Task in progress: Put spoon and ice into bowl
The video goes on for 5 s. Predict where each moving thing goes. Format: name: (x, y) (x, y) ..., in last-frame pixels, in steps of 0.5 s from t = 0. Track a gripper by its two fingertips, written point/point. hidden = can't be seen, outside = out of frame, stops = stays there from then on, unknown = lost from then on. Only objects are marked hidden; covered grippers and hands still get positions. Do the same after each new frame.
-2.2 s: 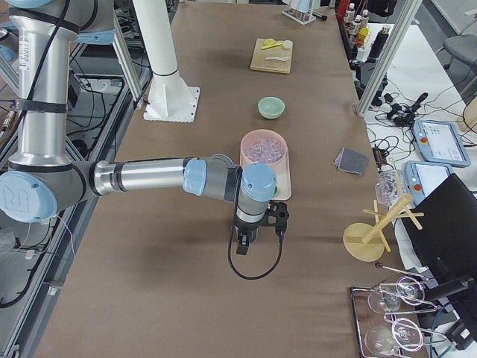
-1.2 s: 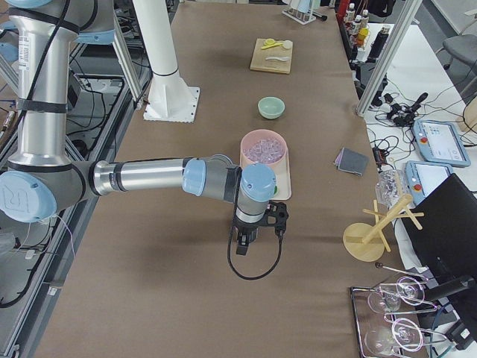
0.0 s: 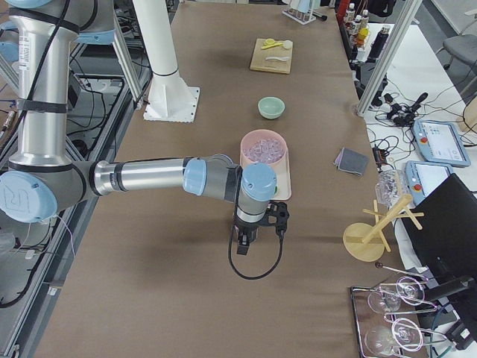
white spoon: (277, 59) (277, 59) (277, 59) (277, 59) (277, 59) (277, 59) (277, 59) (277, 59) (278, 58) (279, 55) (284, 50)
robot's left gripper: outside/(266, 1) outside outside (283, 6)/(283, 11) (284, 31)/(285, 37) (279, 45)/(280, 52) (273, 53)/(273, 60) (271, 56)/(271, 60) (271, 56)/(271, 60) (271, 56)/(271, 57) (277, 49)/(277, 50)
robot's right gripper: (244, 222)/(241, 249) (247, 215)/(246, 241) (254, 207)/(255, 233) (257, 204)/(258, 231) (264, 191)/(264, 217) (277, 167)/(275, 190) (283, 150)/(281, 171) (286, 139)/(283, 159) (285, 137)/(283, 157) (284, 136)/(282, 155) (278, 138)/(276, 156)

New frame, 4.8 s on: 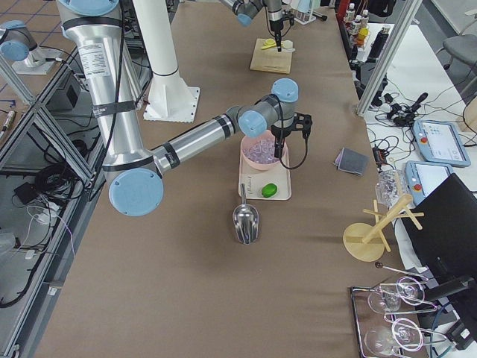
white spoon: (283, 50) (285, 50) (288, 50) (290, 52) (290, 54) (289, 56) (289, 59) (288, 61) (286, 63) (285, 65) (284, 68)
robot's left gripper: (275, 50)/(275, 51) (278, 49)/(278, 50) (279, 49)/(280, 50) (282, 50)/(282, 52) (282, 53)/(282, 54) (281, 58)/(281, 59) (281, 59)/(281, 60) (281, 59)/(281, 60) (280, 61)/(280, 62) (278, 65)/(278, 66) (277, 67)/(277, 68)
robot's right gripper: (280, 138)/(278, 157) (276, 136)/(276, 153) (279, 141)/(279, 157) (278, 143)/(278, 158) (275, 141)/(275, 157) (275, 142)/(276, 157) (276, 141)/(276, 157) (276, 144)/(276, 159) (274, 146)/(274, 160) (273, 148)/(273, 161) (273, 151)/(273, 161)

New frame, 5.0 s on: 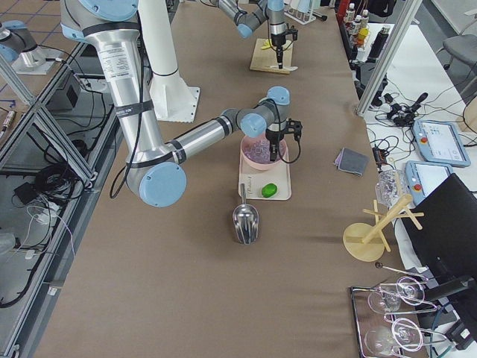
white spoon: (284, 68) (284, 68) (283, 68) (283, 69) (284, 69) (285, 70) (280, 79) (274, 91) (267, 103) (265, 106) (265, 106)
clear ice cube: (266, 160) (266, 160) (266, 160) (266, 160) (266, 160) (266, 160) (267, 153) (269, 144) (270, 135) (271, 126) (272, 117)
robot's left gripper: (277, 67)/(277, 68) (277, 68)/(277, 69) (277, 68)/(277, 69) (277, 68)/(277, 69) (277, 68)/(277, 69) (278, 69)/(278, 70) (278, 70)/(278, 71) (276, 70)/(275, 71) (259, 83)/(259, 84) (257, 95)/(257, 96) (263, 91)/(262, 94)
robot's right gripper: (273, 150)/(273, 161) (273, 153)/(273, 159) (269, 154)/(269, 161) (266, 153)/(266, 161) (265, 153)/(265, 161) (265, 154)/(265, 161) (267, 156)/(267, 161) (269, 147)/(269, 152) (269, 131)/(270, 136) (273, 121)/(273, 126) (272, 114)/(272, 119)

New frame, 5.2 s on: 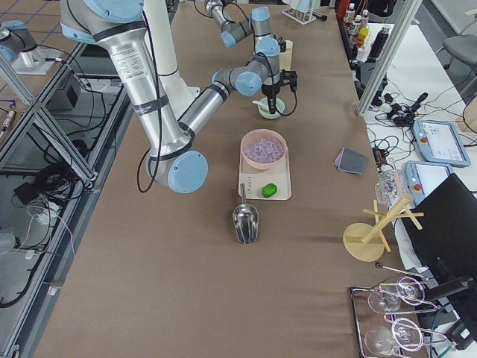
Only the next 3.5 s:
robot's left gripper: (268, 79)/(267, 84) (281, 59)/(279, 64) (286, 52)/(283, 58) (287, 50)/(284, 55) (292, 36)/(291, 42) (291, 12)/(289, 19) outside outside
robot's right gripper: (273, 109)/(273, 114) (274, 103)/(275, 108) (270, 102)/(271, 107) (270, 92)/(270, 104) (273, 95)/(273, 108) (270, 131)/(274, 145) (266, 178)/(273, 198) (261, 224)/(266, 249)

